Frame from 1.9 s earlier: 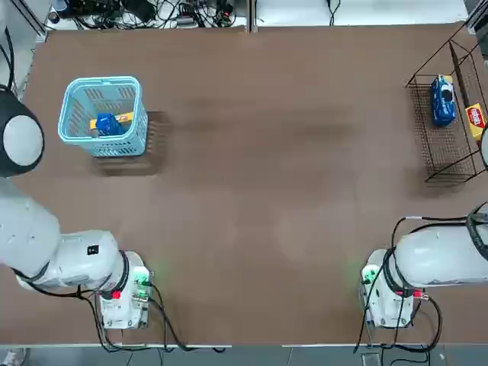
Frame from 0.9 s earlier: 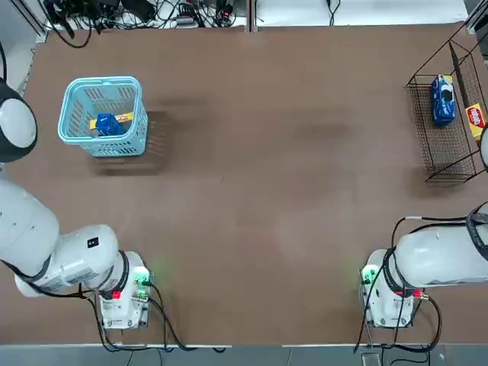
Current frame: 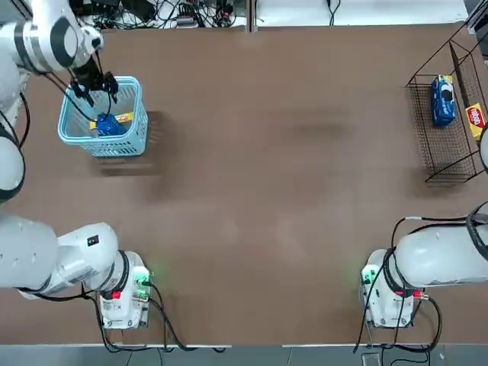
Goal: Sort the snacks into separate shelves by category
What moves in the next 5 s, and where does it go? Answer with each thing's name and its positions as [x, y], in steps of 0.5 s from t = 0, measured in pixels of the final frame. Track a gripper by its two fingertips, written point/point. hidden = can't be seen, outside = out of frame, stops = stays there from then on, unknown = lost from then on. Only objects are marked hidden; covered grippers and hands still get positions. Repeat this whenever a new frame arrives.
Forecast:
blue Oreo cookie pack: [110, 128] [110, 128] [105, 121] [101, 115] [95, 79] [162, 69] [218, 83] [249, 106] [270, 133] [276, 138] [278, 140]
left gripper: [92, 105]/[116, 102] [91, 120]/[113, 114] [89, 112]/[108, 107] [86, 104]/[103, 100] [72, 64]/[93, 59] [146, 58]/[165, 44] [205, 72]/[220, 61] [242, 99]/[251, 88] [268, 131]/[274, 118] [275, 137]/[280, 124] [278, 142]/[281, 127]
right gripper: outside outside outside [388, 3]/[417, 2] [388, 5]/[417, 5] [388, 7]/[417, 6] [387, 16]/[416, 14] [387, 17]/[416, 14] [384, 20]/[411, 16] [377, 24]/[403, 21] [375, 26]/[402, 22]

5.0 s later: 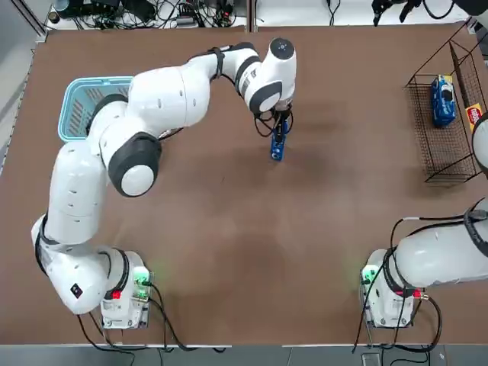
blue Oreo cookie pack: [278, 140] [278, 140] [278, 140] [278, 140] [278, 140] [278, 140] [278, 140] [278, 140] [278, 140] [278, 140] [319, 125]
left gripper: [278, 142]/[281, 127] [267, 133]/[271, 110] [240, 103]/[245, 82] [196, 87]/[200, 67] [137, 86]/[137, 66] [99, 97]/[103, 77] [98, 115]/[101, 93] [99, 123]/[102, 101] [101, 128]/[105, 107] [106, 134]/[111, 114] [105, 134]/[109, 115]
right gripper: [375, 26]/[402, 22] [357, 31]/[384, 33] [330, 49]/[356, 51] [303, 66]/[329, 69] [287, 81]/[312, 85] [275, 107]/[299, 110] [269, 125]/[292, 128] [266, 131]/[290, 133] [266, 135]/[288, 137] [269, 140]/[285, 142] [311, 122]/[325, 124]

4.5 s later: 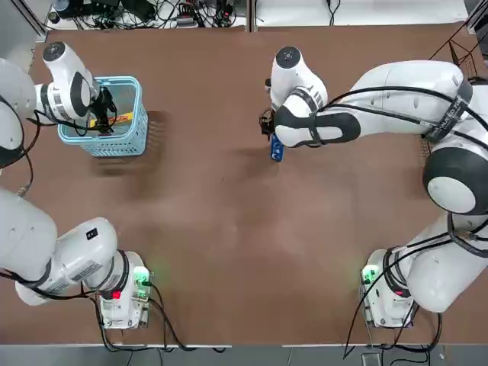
blue Oreo cookie pack: [278, 140] [319, 125] [360, 110] [396, 99] hidden hidden hidden hidden hidden hidden hidden
yellow wafer box: [112, 125] [112, 125] [112, 125] [112, 125] [111, 125] [110, 123] [104, 115] [104, 88] [118, 64] [177, 65] [231, 81]
left gripper: [106, 134]/[111, 114] [105, 134]/[109, 115] [105, 133]/[108, 115] [104, 133]/[108, 116] [106, 132]/[108, 118] [105, 129]/[106, 118] [97, 121]/[99, 111] [94, 95]/[96, 84] [105, 69]/[107, 58] [167, 71]/[168, 59] [222, 89]/[224, 76]
right gripper: [269, 140]/[285, 142] [311, 122]/[325, 124] [352, 103]/[366, 106] [388, 90]/[401, 93] [411, 98]/[420, 105] [430, 106]/[429, 118] [435, 111]/[430, 125] [435, 111]/[429, 127] [435, 110]/[427, 129] [429, 106]/[420, 132] [420, 102]/[412, 130]

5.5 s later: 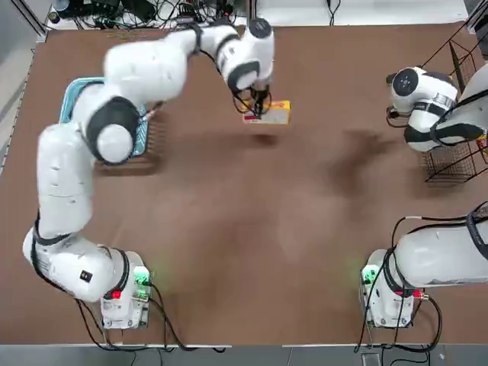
yellow wafer box: [266, 112] [276, 120] [280, 129] [281, 133] stops
left gripper: [258, 117]/[260, 106] [267, 126]/[269, 114] [272, 135]/[273, 123] [272, 140]/[274, 123] [266, 123]/[269, 107] [230, 71]/[233, 52] [179, 45]/[181, 26] [138, 35]/[139, 17] [123, 34]/[122, 16] [106, 30]/[108, 13] [88, 26]/[94, 11]
right gripper: [400, 96]/[397, 126] [380, 93]/[383, 120] [365, 89]/[373, 114] [357, 89]/[368, 113] [347, 90]/[355, 116] [335, 82]/[341, 111] [327, 85]/[328, 115] [325, 94]/[324, 123] [318, 94]/[317, 122] [319, 98]/[317, 126] [319, 104]/[317, 132]

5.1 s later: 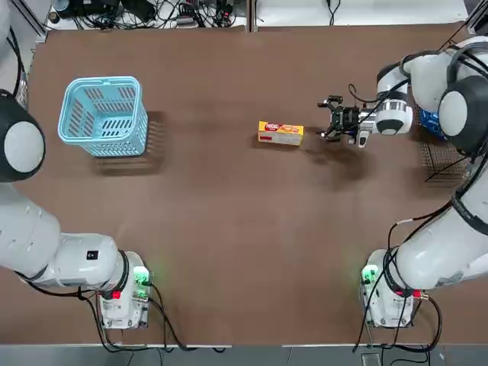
yellow wafer box: [281, 133] [281, 133] [281, 133] [281, 133] [281, 132] [281, 130] [292, 116] [323, 106] [352, 96] [391, 81] [431, 60]
right gripper: [318, 105]/[316, 133] [313, 110]/[311, 137] [308, 112]/[306, 139] [303, 113]/[301, 139] [301, 118]/[299, 134] [300, 120]/[300, 130] [310, 104]/[312, 111] [338, 84]/[342, 89] [362, 69]/[367, 74] [395, 51]/[402, 53] [429, 30]/[436, 30]

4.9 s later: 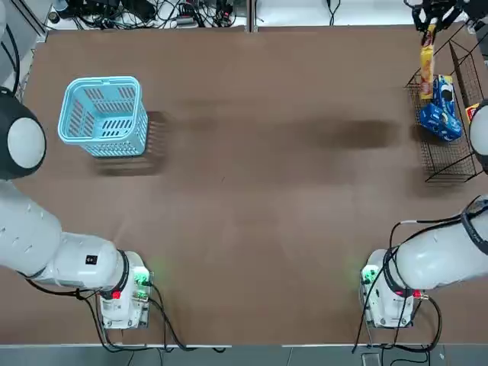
yellow wafer box: [428, 62] [444, 52] [461, 47] [470, 47] [473, 50] [476, 52] [477, 55] [473, 60] [466, 69] stops
right gripper: [426, 30]/[434, 31] [438, 27]/[445, 27] [452, 27]/[459, 26] [461, 31]/[468, 29] [465, 34]/[472, 32] [468, 38]/[475, 35] [467, 40]/[477, 38] [460, 40]/[475, 38] [449, 40]/[470, 37] [419, 33]/[448, 32] [398, 23]/[428, 21]

